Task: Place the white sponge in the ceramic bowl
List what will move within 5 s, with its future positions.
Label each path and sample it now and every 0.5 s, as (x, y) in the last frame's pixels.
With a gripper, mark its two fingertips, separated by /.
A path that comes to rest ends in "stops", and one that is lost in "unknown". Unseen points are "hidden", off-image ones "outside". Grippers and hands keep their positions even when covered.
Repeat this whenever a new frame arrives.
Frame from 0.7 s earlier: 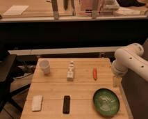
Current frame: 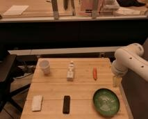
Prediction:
robot's right gripper: (114, 86)/(110, 69) (114, 86)/(110, 69) (114, 86)/(110, 69) (113, 86)/(109, 69) (106, 85)/(100, 68) (98, 85)/(91, 68) (92, 85)/(84, 69) (85, 86)/(76, 71) (77, 87)/(67, 73) (73, 88)/(62, 75) (69, 88)/(57, 76)

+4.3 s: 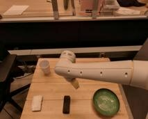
robot's right gripper: (75, 88)/(65, 74) (70, 88)/(58, 76) (66, 88)/(55, 77) (64, 88)/(52, 77) (61, 88)/(50, 79) (57, 86)/(51, 81) (56, 82)/(55, 81) (58, 81)/(56, 80) (58, 79)/(57, 79) stops

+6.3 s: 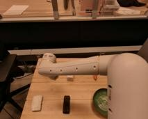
robot's right gripper: (54, 80)/(53, 78) (53, 80)/(51, 79) (52, 80)/(51, 79) (52, 80)/(51, 79) (52, 81)/(51, 80) (53, 81)/(50, 79) (54, 85)/(43, 78) (52, 88)/(37, 81) (50, 89)/(34, 84) (49, 91)/(33, 87) (48, 93)/(32, 88)

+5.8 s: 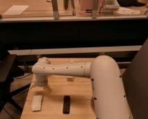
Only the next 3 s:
robot's right gripper: (47, 94)/(30, 90) (46, 95)/(29, 92) (45, 96)/(29, 93) (45, 98)/(29, 94) (45, 99)/(28, 95) (44, 100)/(28, 96) (44, 100)/(28, 96)

